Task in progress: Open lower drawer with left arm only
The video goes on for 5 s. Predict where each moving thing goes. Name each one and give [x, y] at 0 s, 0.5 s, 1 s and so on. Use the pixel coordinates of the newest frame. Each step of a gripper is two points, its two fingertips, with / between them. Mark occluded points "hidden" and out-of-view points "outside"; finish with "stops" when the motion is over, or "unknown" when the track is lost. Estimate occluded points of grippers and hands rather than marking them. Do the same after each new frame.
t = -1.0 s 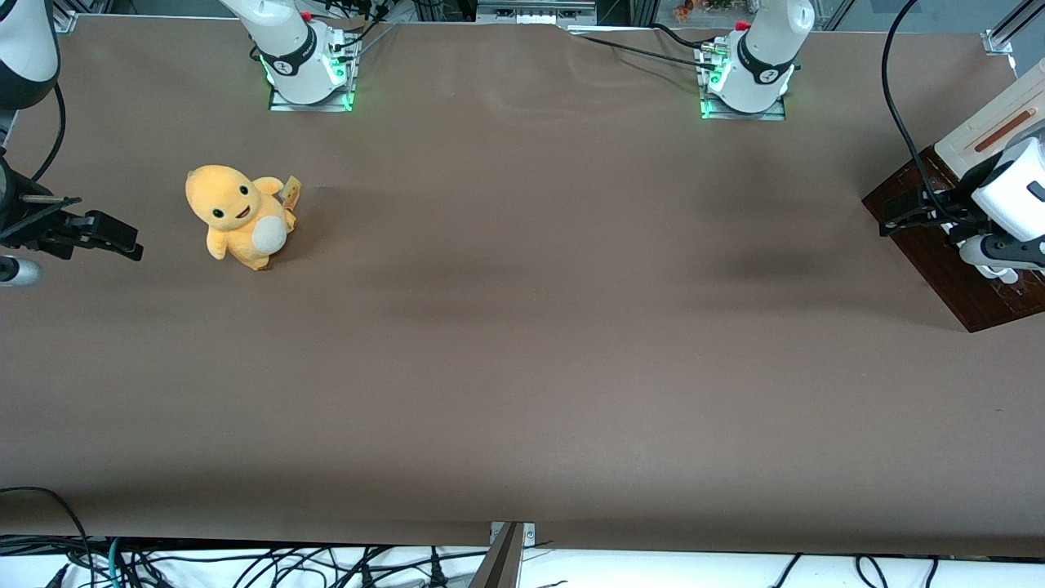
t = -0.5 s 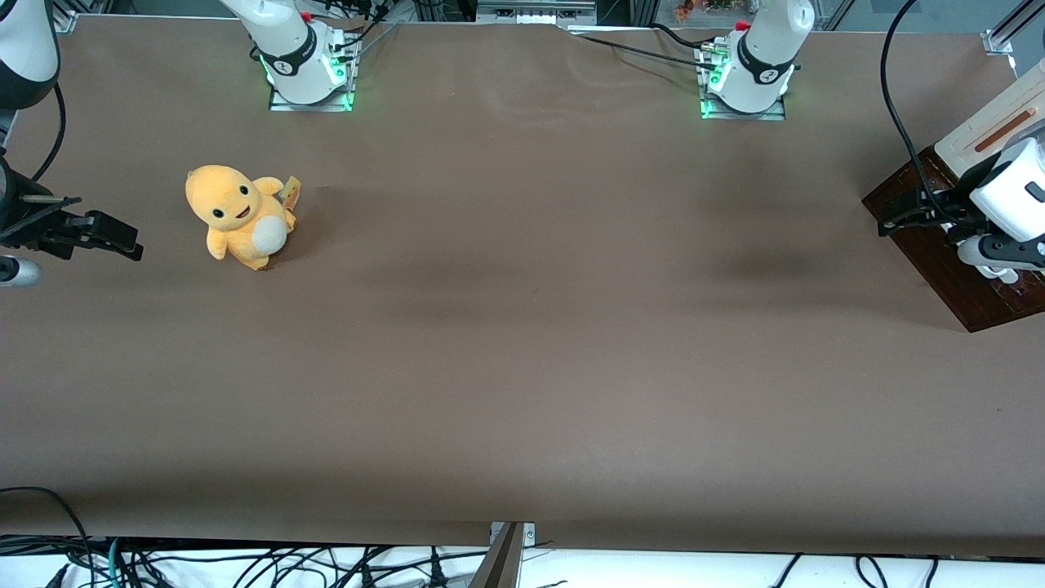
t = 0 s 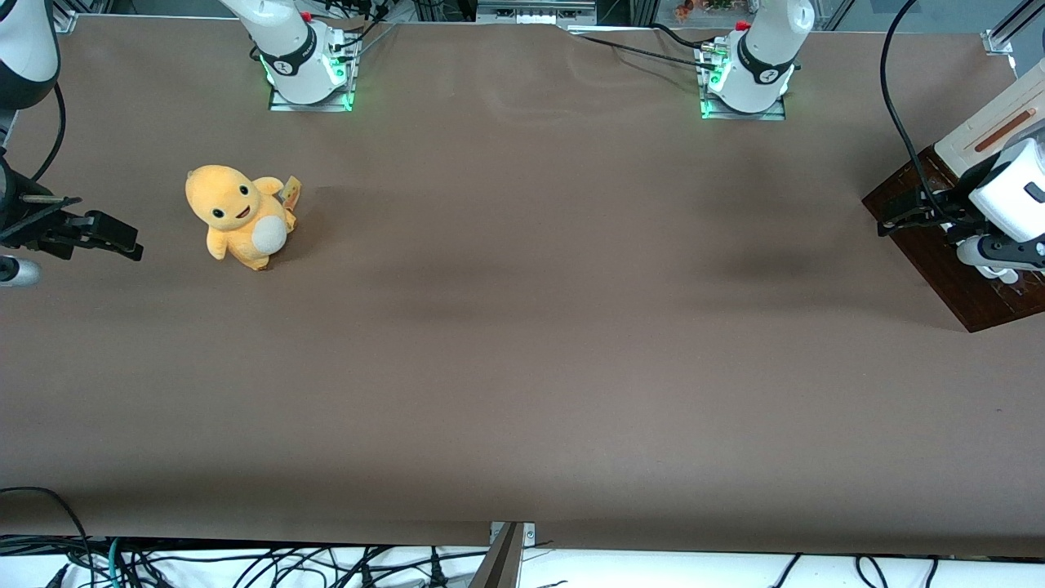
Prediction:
gripper: [880, 230]/[945, 236] [880, 230]/[945, 235] [880, 230]/[945, 235] [878, 228]/[942, 233] [870, 229]/[931, 228] [880, 242]/[942, 235] [907, 253]/[967, 248] [939, 250]/[998, 249] [959, 249]/[985, 249] [960, 251]/[980, 250] [931, 263]/[950, 264]

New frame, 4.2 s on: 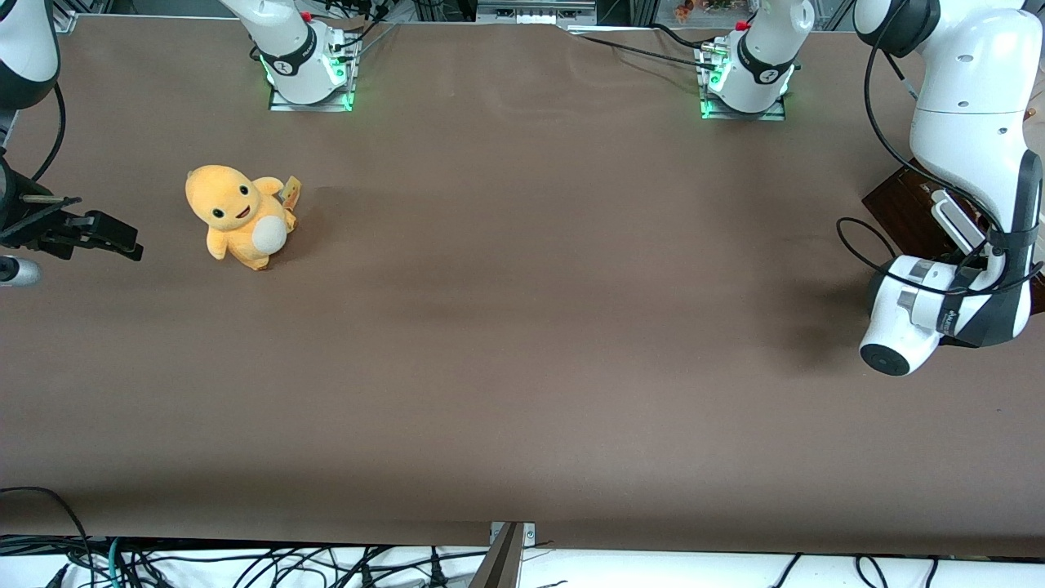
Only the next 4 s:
dark wooden lower drawer with white handle: [1003, 225] [991, 231] [979, 237] [968, 242] stops
gripper: [963, 249]/[983, 249] [944, 257]/[963, 258] [925, 267]/[944, 268] [891, 273]/[931, 274] [841, 293]/[896, 281] [876, 304]/[931, 287] [871, 294]/[931, 290] [901, 242]/[970, 249] [883, 235]/[949, 236]

